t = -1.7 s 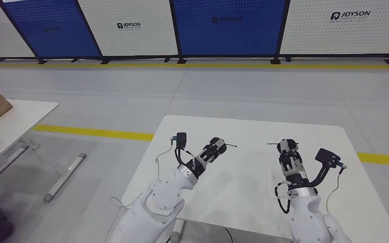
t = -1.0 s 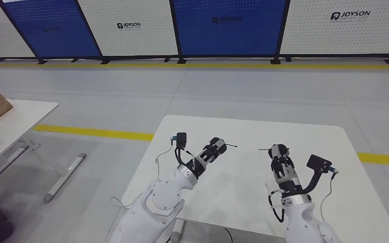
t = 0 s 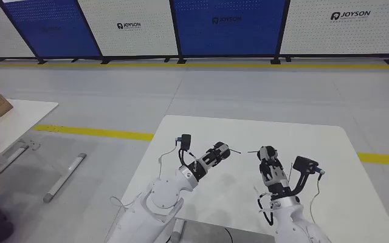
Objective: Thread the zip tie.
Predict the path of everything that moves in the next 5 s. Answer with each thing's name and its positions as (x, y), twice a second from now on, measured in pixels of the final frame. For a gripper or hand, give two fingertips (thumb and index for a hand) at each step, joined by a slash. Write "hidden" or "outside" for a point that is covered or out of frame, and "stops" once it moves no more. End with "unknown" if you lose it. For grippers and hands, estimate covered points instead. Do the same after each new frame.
black zip tie: (263, 151) (258, 152) (254, 152) stops
robot's right gripper: (261, 147)/(261, 147) (259, 148)/(259, 148) (252, 147)/(253, 147) (256, 147)/(256, 147) (253, 147)/(253, 147) (255, 147)/(255, 147) (255, 147)/(256, 147) (255, 147)/(255, 147) (253, 147)/(254, 147) (256, 147)/(256, 147) (252, 148)/(253, 148)

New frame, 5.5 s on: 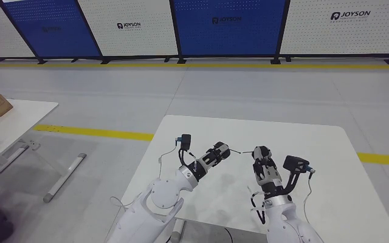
black zip tie: (257, 151) (254, 152) (250, 152) stops
robot's left gripper: (228, 145)/(228, 144) (228, 145)/(228, 144) (228, 145)/(228, 144) (228, 145)/(228, 144) (228, 145)/(228, 144) (228, 145)/(228, 144) (228, 145)/(228, 144) (229, 145)/(229, 145) (225, 150)/(232, 142) (230, 154)/(238, 148) (235, 149)/(235, 149)
robot's right gripper: (256, 147)/(256, 147) (253, 147)/(253, 147) (248, 149)/(248, 149) (246, 150)/(246, 150) (248, 150)/(249, 151) (243, 150)/(251, 154) (247, 151)/(247, 151) stops

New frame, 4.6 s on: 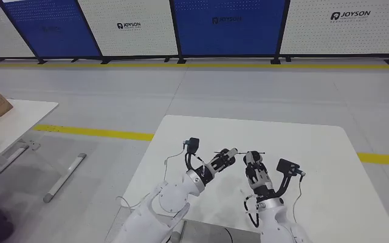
black zip tie: (250, 152) (248, 154) (246, 152) (242, 151) (244, 153) (243, 154) (243, 154) (244, 153) (245, 153) (244, 153) (243, 150)
robot's right gripper: (247, 152)/(247, 152) (245, 152)/(246, 152) (242, 152)/(243, 152) (242, 149)/(255, 153) (247, 151)/(247, 151) (244, 152)/(244, 152) (246, 152)/(246, 152) stops

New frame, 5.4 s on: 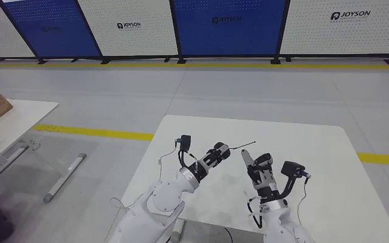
black zip tie: (222, 149) (221, 148) (221, 148) (222, 148) (224, 150) (226, 152) (229, 154) (231, 154) (231, 153) (230, 152) (229, 151)
black zip tie: (242, 146) (240, 145) (239, 145) (240, 145) (242, 147) (245, 150) (249, 152) (251, 153) (249, 152) (244, 151) (240, 152)
robot's left gripper: (228, 145)/(228, 145) (227, 144)/(227, 144) (226, 143)/(226, 143) (227, 143)/(227, 143) (228, 145)/(228, 144) (231, 148)/(231, 148) (235, 151)/(235, 151) (236, 151)/(236, 151) (237, 149)/(237, 149) stops
robot's right gripper: (242, 151)/(261, 155) (249, 148)/(272, 153) (243, 152)/(272, 150) (237, 157)/(270, 152) (233, 157)/(258, 152) (233, 158)/(250, 154) (235, 158)/(247, 154) (236, 156)/(246, 153) (241, 153)/(241, 153) (236, 154)/(237, 154) (234, 156)/(234, 156)

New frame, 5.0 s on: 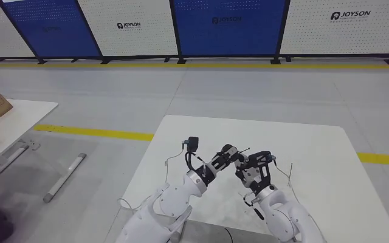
black zip tie: (229, 151) (228, 150) (227, 150) (223, 146) (226, 148) (230, 149) (232, 149) (233, 148) (234, 148) (236, 148) (227, 147)
black zip tie: (240, 152) (238, 150) (236, 149) (231, 145) (235, 147) (239, 149) (241, 149) (243, 148) (244, 148) (243, 149) (234, 148)
robot's left gripper: (236, 147)/(236, 147) (236, 148)/(236, 148) (234, 146)/(235, 145) (228, 141)/(228, 141) (232, 142)/(232, 142) (237, 146)/(237, 145) (239, 145)/(239, 145) (240, 144)/(240, 144) (241, 144)/(241, 144) stops
robot's right gripper: (234, 156)/(234, 156) (233, 158)/(233, 158) (237, 156)/(247, 153) (263, 156)/(284, 155) (246, 159)/(271, 154) (236, 157)/(249, 153) (240, 154)/(241, 153) (236, 154)/(245, 151) (240, 151)/(241, 151) stops

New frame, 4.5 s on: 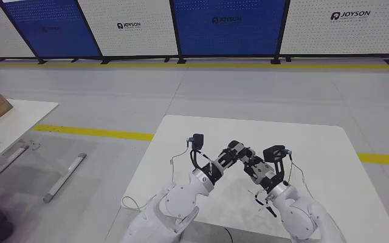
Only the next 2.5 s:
black zip tie: (236, 148) (227, 147) (218, 147) (208, 147) stops
black zip tie: (243, 149) (234, 148) (225, 146) (216, 145) stops
robot's left gripper: (243, 143)/(243, 143) (244, 143)/(244, 143) (218, 136)/(218, 136) (213, 141)/(213, 141) stops
robot's right gripper: (239, 152)/(239, 152) (239, 152)/(240, 151) (259, 144)/(275, 144) (277, 142)/(291, 146) (309, 140)/(307, 152) (317, 140)/(314, 155)

